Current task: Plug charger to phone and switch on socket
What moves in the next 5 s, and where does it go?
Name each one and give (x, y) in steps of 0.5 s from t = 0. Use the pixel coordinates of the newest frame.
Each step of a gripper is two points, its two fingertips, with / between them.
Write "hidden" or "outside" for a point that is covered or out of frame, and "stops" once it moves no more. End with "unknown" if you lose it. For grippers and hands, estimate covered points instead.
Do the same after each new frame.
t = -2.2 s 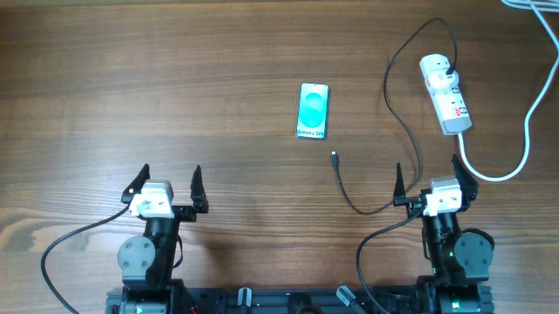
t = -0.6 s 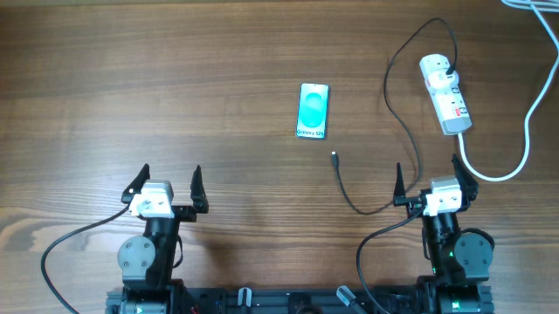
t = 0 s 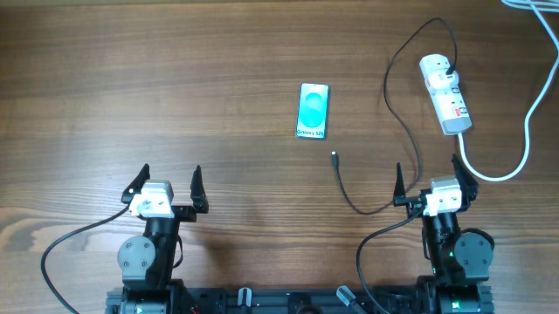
robot's left gripper: (149, 166)/(197, 168) (149, 166)/(197, 168) (149, 166)/(197, 168) (149, 166)/(197, 168) (149, 166)/(197, 168) (149, 166)/(197, 168) (161, 164)/(206, 170) (179, 155)/(225, 182) (164, 136)/(215, 162) (198, 103)/(237, 121) (235, 94)/(286, 96)

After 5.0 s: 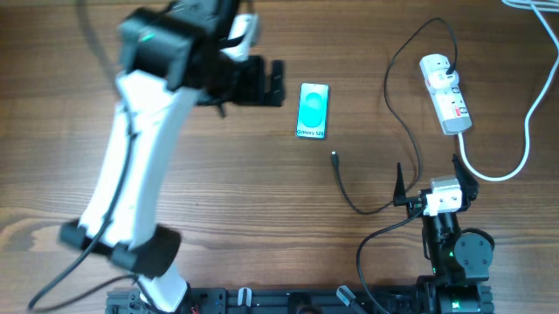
robot's left gripper: (235, 94)/(286, 96) (273, 78)/(323, 75) (275, 79)/(320, 75) (299, 95)/(342, 97) (300, 95)/(341, 96) (293, 109)/(333, 112) (293, 113)/(331, 116) (294, 114)/(332, 118) (296, 114)/(333, 118) (296, 115)/(334, 118) (291, 117)/(329, 119)

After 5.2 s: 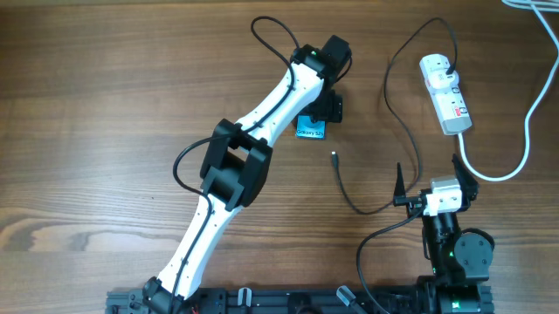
robot's left gripper: (294, 118)/(331, 121) (301, 119)/(329, 122) (301, 119)/(330, 122) (303, 117)/(330, 120) (303, 118)/(330, 120) (303, 120)/(329, 122) (303, 124)/(329, 125) (301, 124)/(327, 122) (299, 126)/(323, 120) (303, 125)/(326, 113) (305, 116)/(323, 96)

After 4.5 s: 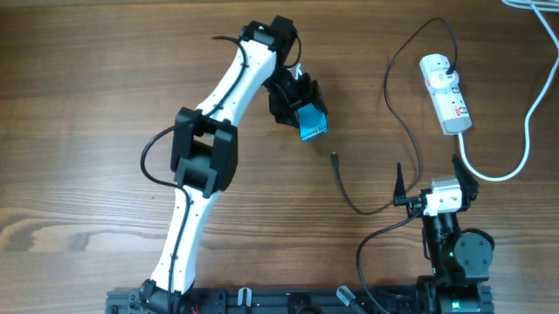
turquoise-screen phone: (307, 109) (311, 100) (309, 88) (304, 77) (301, 72) (298, 66) (297, 65) (297, 65) hidden hidden hidden
robot's left gripper: (303, 125)/(326, 113) (305, 116)/(323, 96) (306, 102)/(318, 78) (295, 87)/(301, 60) (296, 81)/(300, 53) stops
robot's right gripper: (400, 164)/(451, 156) (400, 164)/(451, 156) (392, 164)/(444, 151) (351, 245)/(388, 203) (382, 197)/(435, 138) (372, 159)/(376, 99) (330, 128)/(355, 126) (294, 101)/(342, 105) (297, 75)/(346, 82) (284, 83)/(333, 89) (282, 68)/(322, 75)

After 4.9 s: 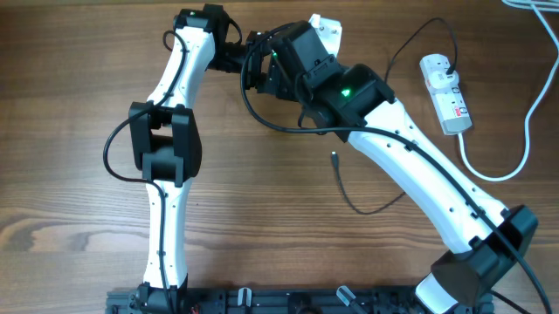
robot's right gripper: (280, 68)/(324, 75) (282, 68)/(316, 74) (287, 67)/(319, 72) (281, 76)/(310, 77) (286, 78)/(314, 79) (286, 73)/(310, 74) (288, 74)/(305, 75) (290, 75)/(302, 76) (290, 73)/(299, 74) stops

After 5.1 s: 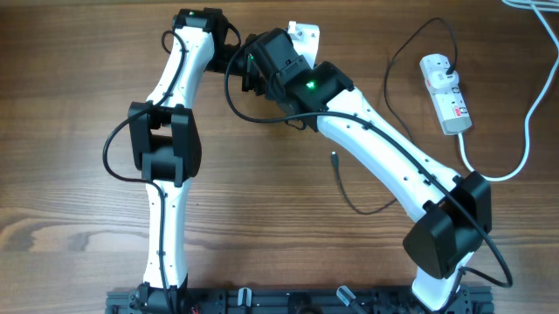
robot's left gripper: (294, 82)/(297, 54) (294, 83)/(297, 52) (294, 83)/(297, 44) (294, 83)/(298, 43) (294, 79)/(297, 48) (295, 73)/(297, 54) (295, 75)/(297, 54) (295, 74)/(297, 54) (295, 72)/(296, 57) (295, 70)/(296, 59) (295, 66)/(296, 63)
robot's right gripper: (294, 73)/(296, 74) (294, 73)/(296, 73) (299, 67)/(300, 67) (306, 60)/(308, 61) (296, 68)/(297, 70) (297, 74)/(297, 75) (296, 72)/(296, 73) (293, 68)/(293, 70) (292, 72)/(292, 73) (291, 69)/(291, 70) (290, 67)/(290, 68)

